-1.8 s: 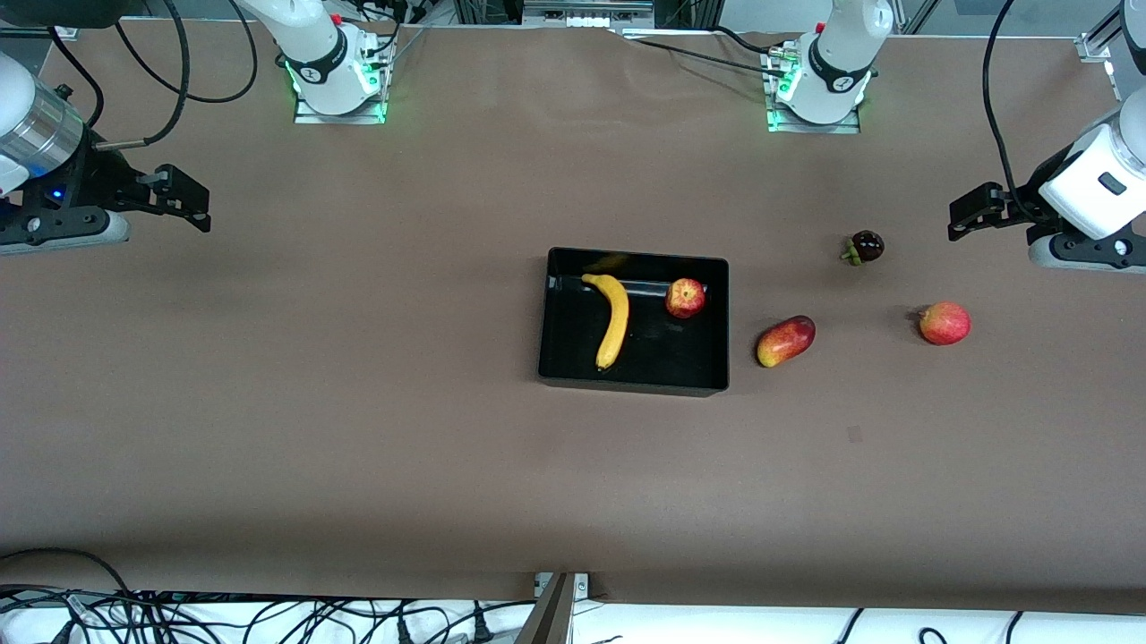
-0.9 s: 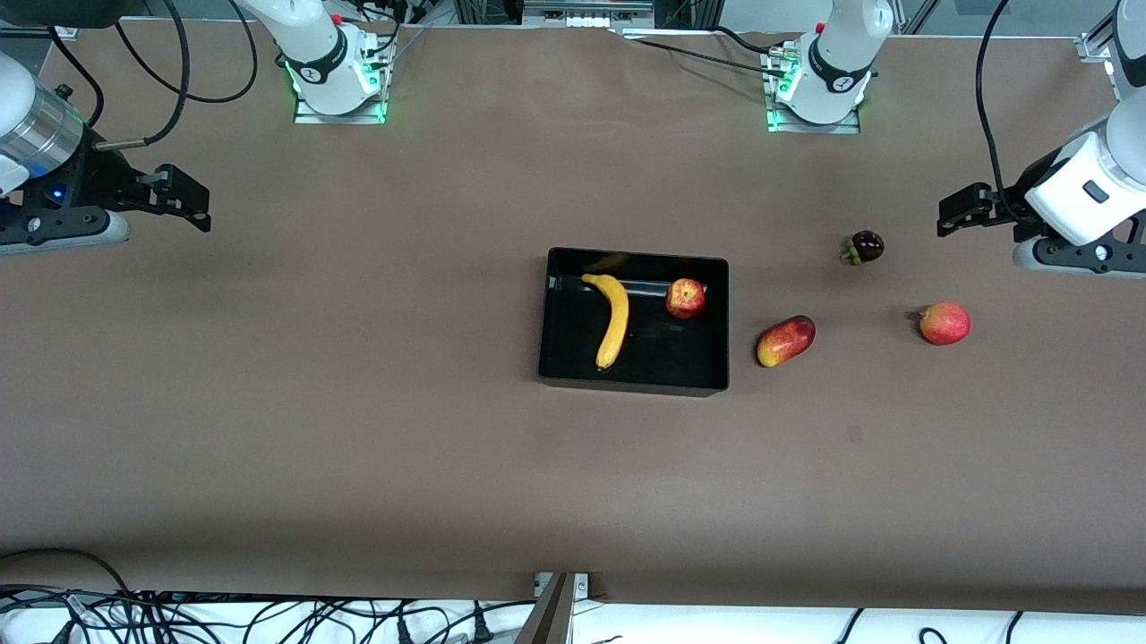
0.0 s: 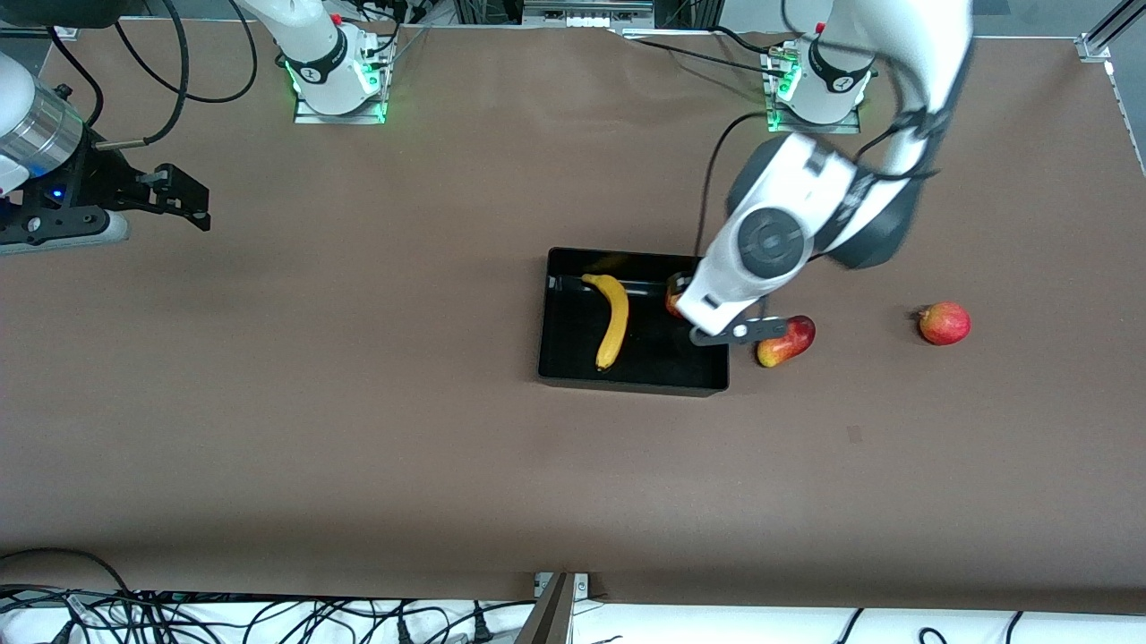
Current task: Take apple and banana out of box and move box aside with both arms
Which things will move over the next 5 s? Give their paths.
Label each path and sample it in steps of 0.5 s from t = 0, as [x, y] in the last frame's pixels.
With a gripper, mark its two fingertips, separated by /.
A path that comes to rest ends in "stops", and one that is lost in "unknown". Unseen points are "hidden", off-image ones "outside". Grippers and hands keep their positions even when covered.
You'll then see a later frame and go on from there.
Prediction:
red apple: [686, 297] [686, 297] [686, 297] [689, 304] [736, 293] hidden hidden [786, 250] stops
robot's left gripper: [689, 288]/[743, 282] [655, 296]/[700, 283] [664, 301]/[704, 287] [663, 307]/[700, 293] [721, 295]/[767, 278] [781, 255]/[826, 247] [778, 248]/[819, 240] [777, 256]/[825, 246] [734, 275]/[790, 264] [617, 308]/[666, 308] [589, 325]/[634, 326]

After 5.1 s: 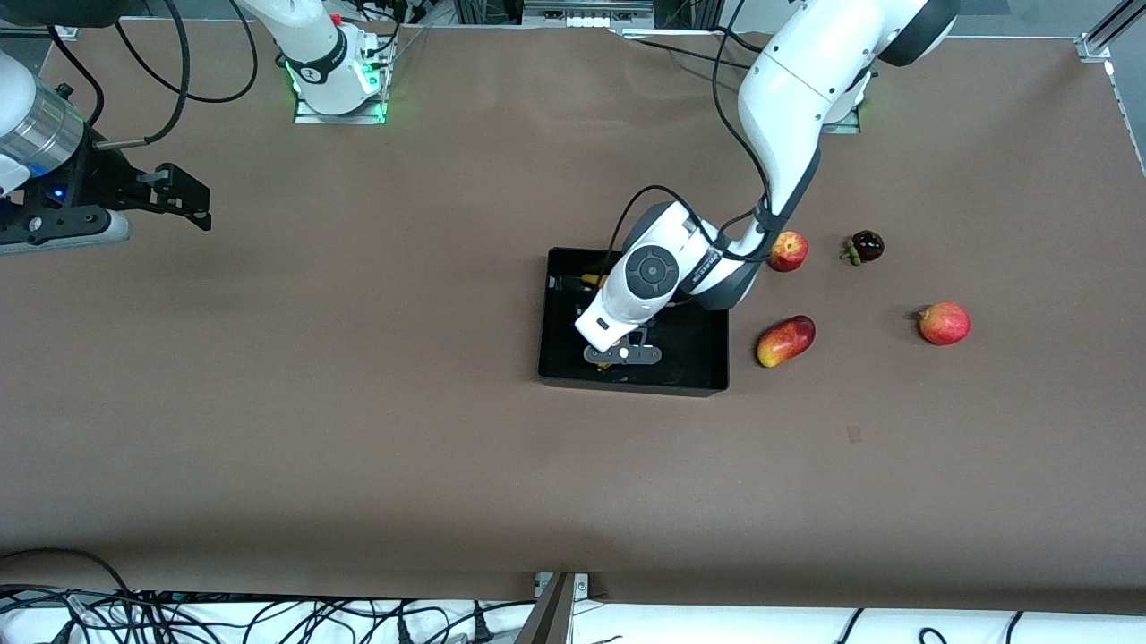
yellow banana: [612, 318] [594, 317] [594, 323] [704, 327] [821, 331] [867, 337] stops
robot's left gripper: [582, 325]/[627, 326] [577, 322]/[612, 322] [587, 328]/[605, 328] [630, 316]/[651, 315] [807, 333]/[828, 335] [871, 339]/[892, 344] [855, 343]/[905, 356] [917, 320]/[986, 334] [980, 275]/[1057, 278] [966, 228]/[1042, 230] [953, 230]/[1028, 233]
robot's right gripper: [131, 232]/[205, 224] [131, 232]/[205, 224] [131, 232]/[205, 224] [132, 232]/[205, 224] [131, 232]/[205, 224] [136, 226]/[210, 217] [177, 223]/[248, 209] [294, 266]/[355, 252] [445, 295]/[500, 293] [516, 298]/[563, 299] [531, 303]/[550, 304]

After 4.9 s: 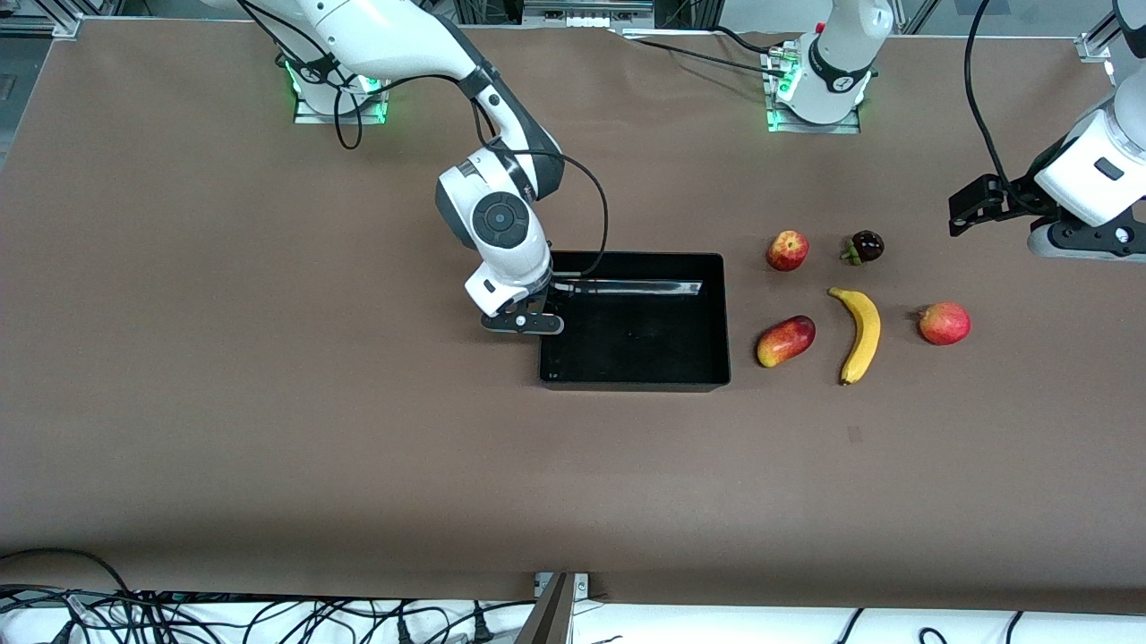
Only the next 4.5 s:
black box: [634, 320] [571, 328] [509, 337] [434, 340] [332, 321] [294, 318] [297, 324] [304, 326] stops
robot's right gripper: [527, 302]/[554, 303] [540, 311]/[542, 311] [488, 326]/[490, 326] [337, 332]/[339, 332] [240, 311]/[242, 310] [218, 308]/[220, 308] [227, 313]/[229, 313] [207, 332]/[241, 326] [218, 312]/[274, 306] [173, 249]/[237, 239]

